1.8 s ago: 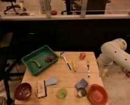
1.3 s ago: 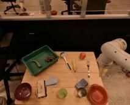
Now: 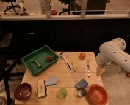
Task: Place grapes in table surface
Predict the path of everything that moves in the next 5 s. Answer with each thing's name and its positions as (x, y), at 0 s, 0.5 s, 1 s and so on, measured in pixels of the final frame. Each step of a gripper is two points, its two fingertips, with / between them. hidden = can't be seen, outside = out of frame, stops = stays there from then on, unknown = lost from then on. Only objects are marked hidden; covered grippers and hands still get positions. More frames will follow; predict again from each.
robot's right gripper: (99, 75)/(95, 60) (89, 73)/(87, 58) (78, 72)/(74, 57) (72, 71)/(68, 56) (72, 71)/(68, 56) (64, 66)/(61, 51) (57, 61)/(56, 47) (54, 60)/(54, 47) (52, 60)/(52, 47) (52, 60)/(52, 47) (48, 60)/(50, 48)

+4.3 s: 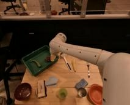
bunch of dark red grapes: (50, 59) (50, 59) (50, 59) (50, 59) (50, 59) (50, 59) (50, 59) (50, 56) (50, 54) (51, 54) (51, 57)
robot's right gripper: (52, 60)/(52, 47) (50, 60)/(52, 48) (46, 60)/(49, 48) (45, 60)/(47, 48) (46, 62)/(47, 51) (46, 63)/(47, 54) (46, 60)/(46, 56) (46, 54)/(46, 53) (45, 49)/(45, 49) (47, 49)/(48, 48) (48, 51)/(48, 50)

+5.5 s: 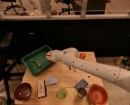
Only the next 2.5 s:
bunch of dark red grapes: (50, 60) (52, 64) (54, 67) (55, 68) (56, 69) (56, 71)
robot's right gripper: (47, 55)/(48, 54) (49, 58)/(49, 57) (52, 61)/(52, 60) (55, 63)/(55, 63) (54, 66)/(56, 61) (53, 70)/(59, 58)

